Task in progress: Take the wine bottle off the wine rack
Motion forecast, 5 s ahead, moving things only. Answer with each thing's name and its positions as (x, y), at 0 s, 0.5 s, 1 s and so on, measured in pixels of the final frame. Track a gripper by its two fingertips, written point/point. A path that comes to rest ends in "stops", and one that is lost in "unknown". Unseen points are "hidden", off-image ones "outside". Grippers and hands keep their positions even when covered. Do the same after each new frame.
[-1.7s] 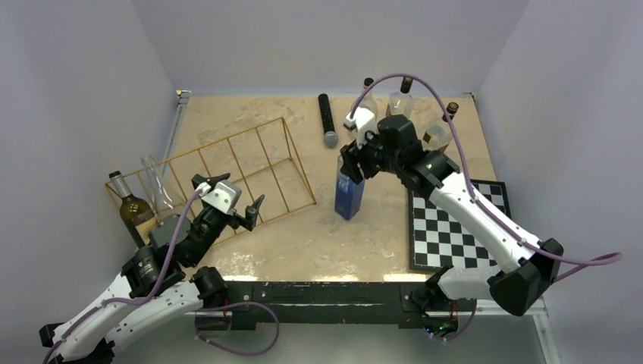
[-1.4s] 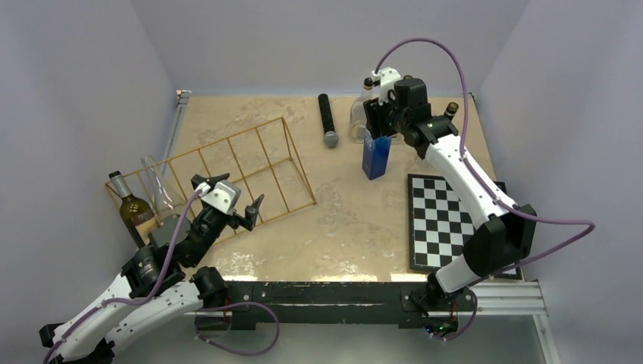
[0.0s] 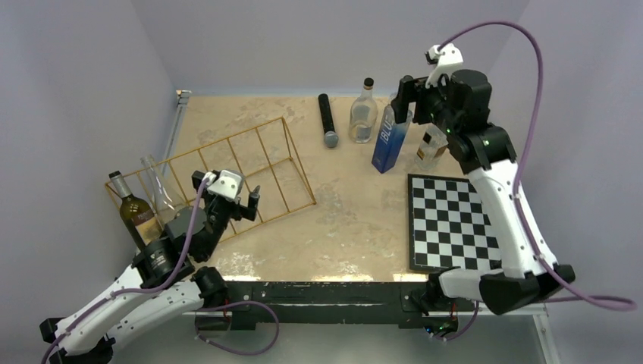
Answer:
robot's left gripper: (224, 171)/(258, 185) (199, 172)/(234, 172) (182, 185)/(215, 176) (162, 189)/(194, 176) (142, 184)/(169, 169) (148, 181)/(167, 172) (149, 179)/(161, 174) (153, 177)/(165, 173) (160, 179)/(173, 175) (159, 183)/(173, 179) (165, 181)/(180, 178)
robot's right gripper: (392, 103)/(423, 96) (379, 149)/(408, 137) (386, 161)/(417, 147) (382, 162)/(411, 146) (383, 168)/(411, 150) (387, 173)/(415, 154) (387, 175)/(415, 156) (387, 174)/(415, 156) (391, 169)/(420, 152) (394, 161)/(425, 144) (401, 157)/(435, 140)

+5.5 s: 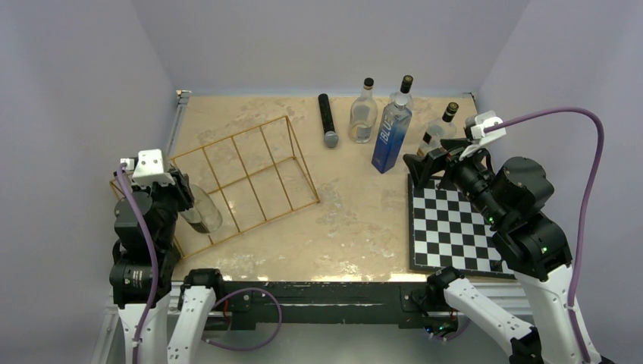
clear uncapped wine bottle: (194, 203) (228, 202) (266, 206) (314, 221) (331, 222) (333, 222) (333, 222) (333, 222) (337, 213) (341, 205) (343, 164)
robot's left gripper: (170, 175)/(185, 174) (211, 168)/(223, 172) (256, 170)/(264, 177) (319, 190)/(324, 200) (337, 194)/(342, 205) (335, 171)/(350, 202) (322, 153)/(343, 184) (241, 148)/(275, 169) (216, 169)/(252, 185) stops
robot's right gripper: (405, 154)/(440, 139) (407, 155)/(442, 140) (393, 174)/(423, 157) (394, 172)/(424, 155) (394, 173)/(424, 156) (390, 173)/(419, 156) (367, 181)/(388, 159) (336, 200)/(350, 176) (321, 206)/(334, 190) (333, 182)/(341, 175) (338, 128)/(347, 124)

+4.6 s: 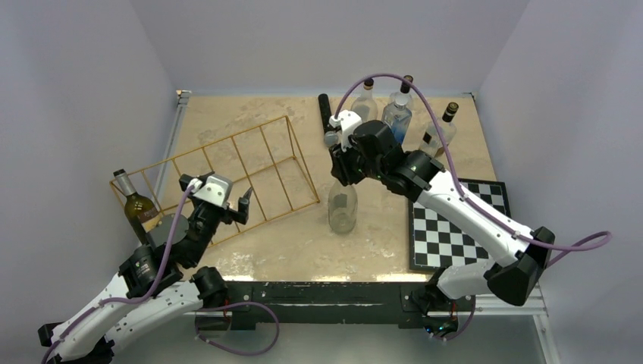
clear uncapped wine bottle: (343, 202) (343, 149) stops
robot's left gripper: (216, 172)/(251, 187) (221, 173)/(255, 189) (223, 173)/(257, 189) (223, 174)/(257, 190) (223, 173)/(257, 189) (209, 171)/(245, 181) (166, 168)/(202, 160) (115, 193)/(140, 176) (114, 194)/(135, 179) (116, 197)/(134, 184) (121, 192)/(132, 184)
robot's right gripper: (334, 171)/(343, 165) (337, 115)/(347, 111) (335, 113)/(344, 110) (335, 113)/(347, 109) (329, 91)/(353, 84) (344, 105)/(369, 94) (346, 157)/(366, 141) (352, 161)/(372, 143) (354, 161)/(375, 143) stops

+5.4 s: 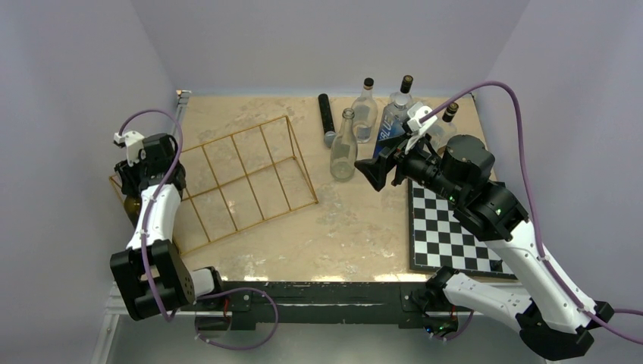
dark green wine bottle: (143, 213) (141, 210) (139, 208) (138, 207) (137, 210) (142, 207) (172, 196) (232, 181) (291, 198) (337, 200) (340, 204)
robot's left gripper: (123, 191)/(131, 186) (123, 187)/(132, 181) (118, 184)/(127, 177) (116, 186)/(125, 178) (115, 192)/(126, 184) (113, 184)/(124, 176) (144, 170)/(157, 166) (214, 154)/(224, 157) (287, 168)/(293, 176) (342, 174)/(346, 183) (345, 176)/(350, 184)
robot's right gripper: (356, 162)/(378, 142) (356, 161)/(378, 142) (355, 163)/(381, 139) (355, 163)/(381, 140) (356, 162)/(383, 139) (359, 161)/(386, 139) (361, 161)/(388, 138) (376, 171)/(404, 148) (392, 179)/(423, 157) stops

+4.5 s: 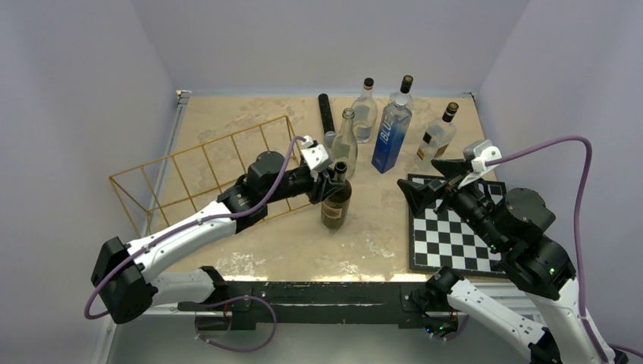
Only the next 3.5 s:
dark green wine bottle: (337, 200) (340, 203) (341, 204) (341, 204) (341, 205) (369, 188) (377, 182) (377, 182)
robot's left gripper: (340, 175)/(345, 183) (345, 175)/(350, 183) (342, 167)/(355, 188) (308, 140)/(332, 166) (228, 153)/(263, 172) (226, 166)/(259, 183) (229, 166)/(262, 185) (240, 169)/(270, 190)
robot's right gripper: (398, 178)/(430, 159) (395, 178)/(427, 159) (393, 178)/(424, 160) (358, 183)/(384, 166) (328, 185)/(345, 175) (371, 156)/(380, 153) (362, 152)/(393, 143) (397, 159)/(431, 150)

